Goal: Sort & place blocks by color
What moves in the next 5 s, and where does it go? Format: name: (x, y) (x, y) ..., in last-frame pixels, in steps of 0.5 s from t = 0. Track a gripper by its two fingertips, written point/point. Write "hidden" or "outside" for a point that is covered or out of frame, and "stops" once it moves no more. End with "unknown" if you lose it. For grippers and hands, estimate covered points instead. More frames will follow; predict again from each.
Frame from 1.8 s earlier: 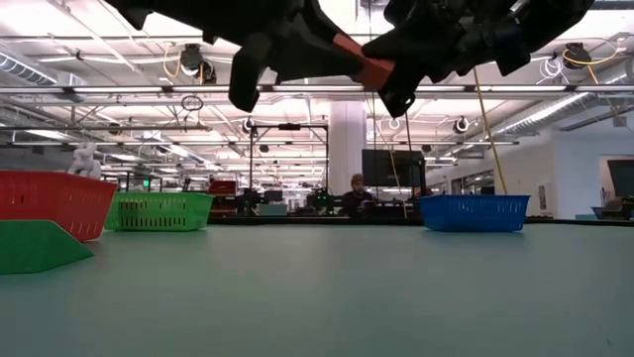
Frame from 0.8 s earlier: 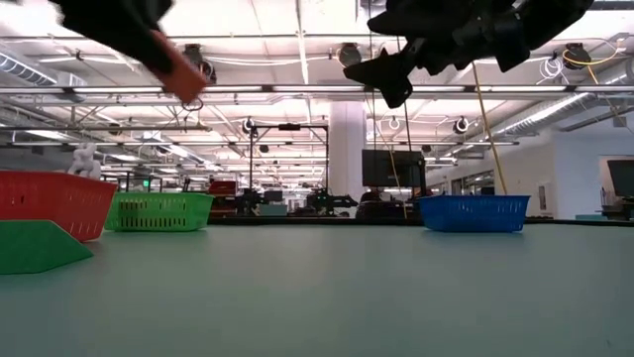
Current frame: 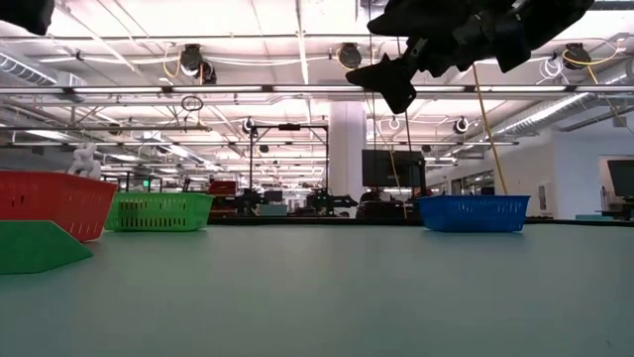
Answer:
green block: (32, 248) (32, 248) (32, 248) (32, 248) (32, 248) (28, 248) (66, 226) (165, 169) (265, 111) (309, 90) (314, 93)
robot's left gripper: outside (0, 128)/outside (74, 91)/outside (103, 181)/outside (92, 220)/outside (61, 257)/outside (70, 252)/outside (305, 81)/(285, 83) (320, 86)/(321, 94) (312, 82)/(312, 93) (323, 87)/(323, 99)
robot's right gripper: (369, 29)/(349, 76) (369, 29)/(350, 77) (370, 33)/(351, 79) (378, 53)/(360, 98) (380, 57)/(358, 96) (380, 57)/(358, 96) (380, 57)/(358, 96) outside/(357, 48) (348, 44)/(350, 83) (316, 60)/(326, 99) (308, 86)/(320, 120)

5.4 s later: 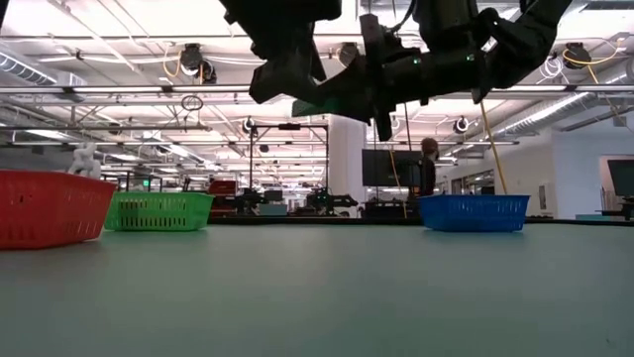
green block: (316, 102) (369, 130) (457, 163) hidden hidden hidden hidden hidden hidden hidden hidden
robot's left gripper: (324, 80)/(323, 103) (292, 51)/(294, 94) (287, 127)/(291, 142) (340, 118)/(348, 120) (388, 76)/(399, 65) (325, 68)/(331, 53) (223, 78)/(221, 60) (188, 73)/(183, 61) (180, 74)/(180, 74) (170, 98)/(170, 98) (164, 104)/(164, 104)
robot's right gripper: (312, 95)/(315, 105) (360, 124)/(364, 129) (448, 156)/(453, 158) (460, 167)/(473, 169) (442, 154)/(456, 162) (439, 92)/(429, 111) (439, 74)/(432, 88) (457, 75)/(453, 82) (477, 82)/(477, 82) (497, 117)/(497, 117) (501, 120)/(501, 120)

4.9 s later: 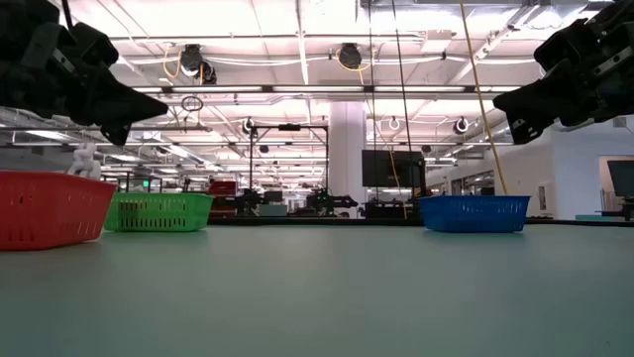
robot's left gripper: (166, 108)/(166, 108) (151, 93)/(151, 93) (147, 85)/(146, 84) (145, 84)/(145, 84) (148, 82)/(144, 79) stops
robot's right gripper: (501, 119)/(501, 119) (502, 123)/(502, 123) (508, 115)/(508, 115) (510, 109)/(510, 109) (510, 111)/(510, 111) (506, 92)/(506, 92) stops

